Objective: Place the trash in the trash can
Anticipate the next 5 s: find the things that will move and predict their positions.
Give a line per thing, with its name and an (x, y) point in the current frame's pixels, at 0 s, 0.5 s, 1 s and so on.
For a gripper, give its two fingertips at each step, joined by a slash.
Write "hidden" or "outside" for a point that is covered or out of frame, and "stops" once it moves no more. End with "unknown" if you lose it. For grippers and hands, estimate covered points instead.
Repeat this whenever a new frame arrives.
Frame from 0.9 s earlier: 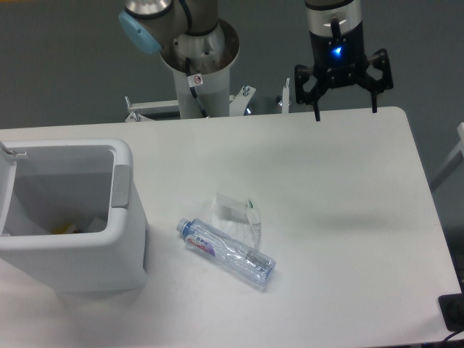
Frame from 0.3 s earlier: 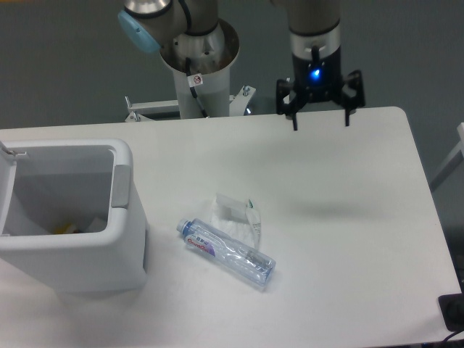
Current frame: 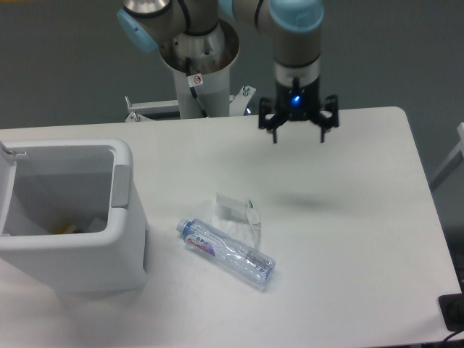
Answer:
crumpled white plastic wrapper: (236, 219) (236, 219) (236, 219) (237, 221) (242, 218) (267, 197) (223, 173) (79, 171) hidden hidden hidden
gripper: (319, 138)/(276, 138) (281, 179)/(242, 180) (256, 193)/(219, 201) (249, 204)/(213, 213) (247, 200)/(247, 200) (282, 180)/(282, 180) (264, 161)/(264, 161) (92, 150)/(92, 150) (61, 181)/(28, 171) (118, 178)/(56, 166) (271, 197)/(231, 212)

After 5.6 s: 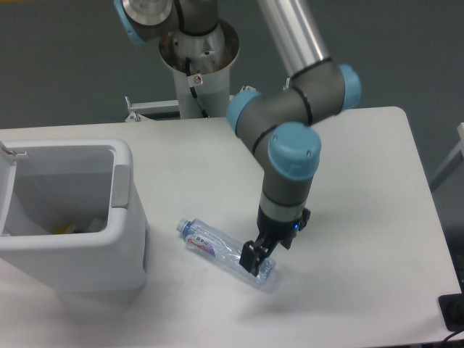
clear plastic water bottle: (228, 253) (228, 253) (228, 251) (228, 248) (228, 246) (228, 246) (252, 253) (227, 232) (158, 212) (63, 205) (72, 200)
gripper: (282, 246)/(252, 270) (279, 255)/(251, 281) (273, 260)/(246, 286) (272, 261)/(250, 284) (270, 263)/(252, 282) (269, 264)/(253, 281) (296, 270)/(276, 289) (312, 263)/(282, 277) (204, 224)/(157, 228) (53, 237)/(10, 230) (63, 225)/outside

